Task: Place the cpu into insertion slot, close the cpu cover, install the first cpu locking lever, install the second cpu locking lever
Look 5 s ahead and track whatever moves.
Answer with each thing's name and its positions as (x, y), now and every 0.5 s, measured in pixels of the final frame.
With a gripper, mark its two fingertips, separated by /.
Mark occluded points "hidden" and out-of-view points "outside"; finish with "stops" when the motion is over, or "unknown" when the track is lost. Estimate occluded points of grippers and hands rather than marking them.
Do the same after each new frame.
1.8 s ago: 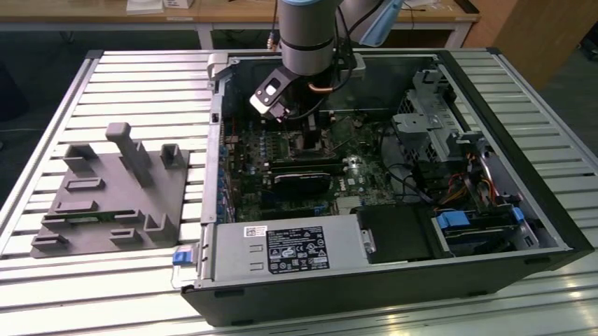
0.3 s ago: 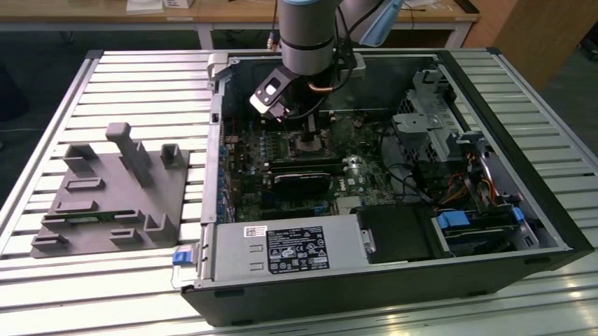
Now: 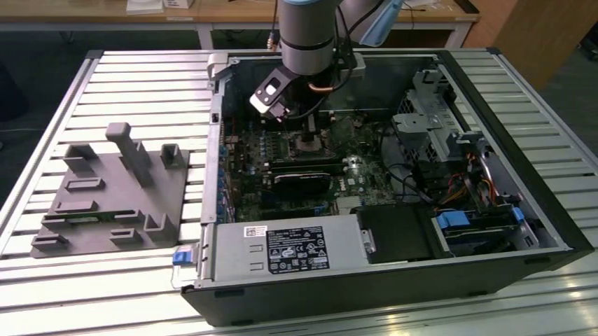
gripper: (308, 144)/(308, 143) (310, 144)/(310, 144) (310, 145)/(310, 145) (310, 146)/(310, 146) (310, 146)/(309, 146) (310, 147)/(309, 146) (310, 146)/(310, 145) (310, 141)/(310, 141) (312, 134)/(312, 134) stops

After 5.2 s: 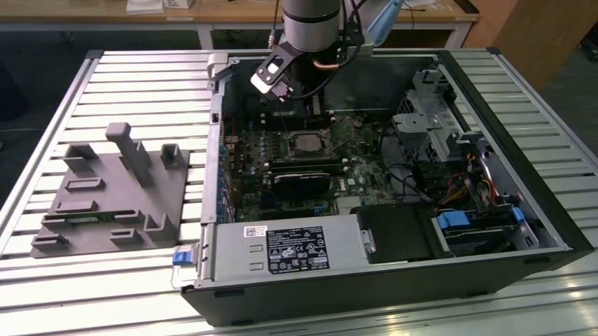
gripper: (313, 131)/(312, 130) (313, 131)/(312, 130) (313, 130)/(312, 130) (313, 129)/(313, 129) (313, 128)/(313, 128) (313, 128)/(313, 128) (314, 128)/(314, 128) (317, 127)/(317, 127) (322, 126)/(322, 126) (327, 125)/(327, 125) (333, 124)/(333, 124)

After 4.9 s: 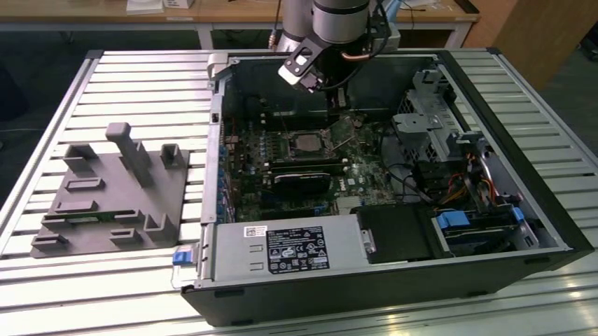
gripper: (332, 124)/(332, 124) (338, 122)/(338, 122) (344, 121)/(344, 120) (350, 119)/(350, 119) (355, 119)/(355, 119) (360, 120)/(360, 120) (362, 121)/(361, 121) (362, 124)/(362, 124) stops

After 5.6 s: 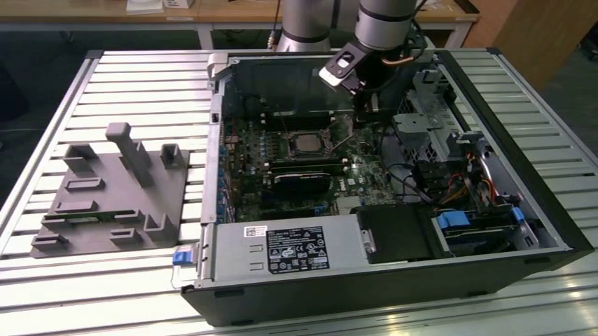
metal cpu locking lever: (343, 142) (342, 141) (341, 140) (336, 137) (333, 135) (330, 135) (328, 135) (325, 136) (323, 136) stops
gripper: (356, 131)/(356, 131) (352, 132)/(352, 132) (352, 132)/(352, 132) (346, 130)/(346, 129) (336, 128)/(336, 127) (332, 126)/(332, 126) (329, 127)/(329, 127) (326, 130)/(326, 130) (323, 134)/(323, 133) (316, 136)/(316, 136) (309, 138)/(309, 137)

